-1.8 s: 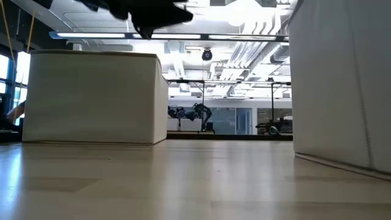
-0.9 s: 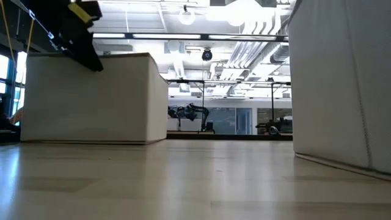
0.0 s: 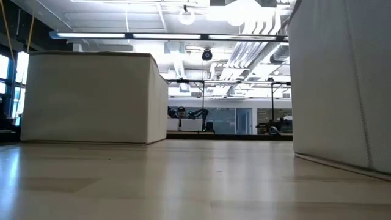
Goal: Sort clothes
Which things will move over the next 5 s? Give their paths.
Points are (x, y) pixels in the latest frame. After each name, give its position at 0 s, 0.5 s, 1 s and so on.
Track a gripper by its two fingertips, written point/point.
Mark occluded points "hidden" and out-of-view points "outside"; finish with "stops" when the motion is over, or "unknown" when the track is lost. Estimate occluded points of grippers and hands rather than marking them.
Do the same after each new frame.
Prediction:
left gripper: outside (129, 11)/(127, 0) (133, 0)/(128, 0) (111, 10)/(104, 1) (100, 18)/(95, 9) (100, 20)/(98, 15) (104, 26)/(102, 22) (108, 32)/(107, 29) (107, 37)/(106, 34) (104, 38)/(103, 35) (101, 37)/(100, 33)
right gripper: outside outside (274, 29)/(276, 26) (286, 47)/(287, 44) outside outside outside outside outside outside outside

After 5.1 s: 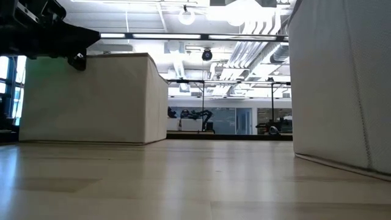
left gripper: (100, 37)/(99, 33) (102, 39)/(100, 36) (102, 46)/(100, 43) (101, 54)/(100, 51) (100, 63)/(99, 59) (95, 40)/(93, 37) (93, 31)/(92, 28) stops

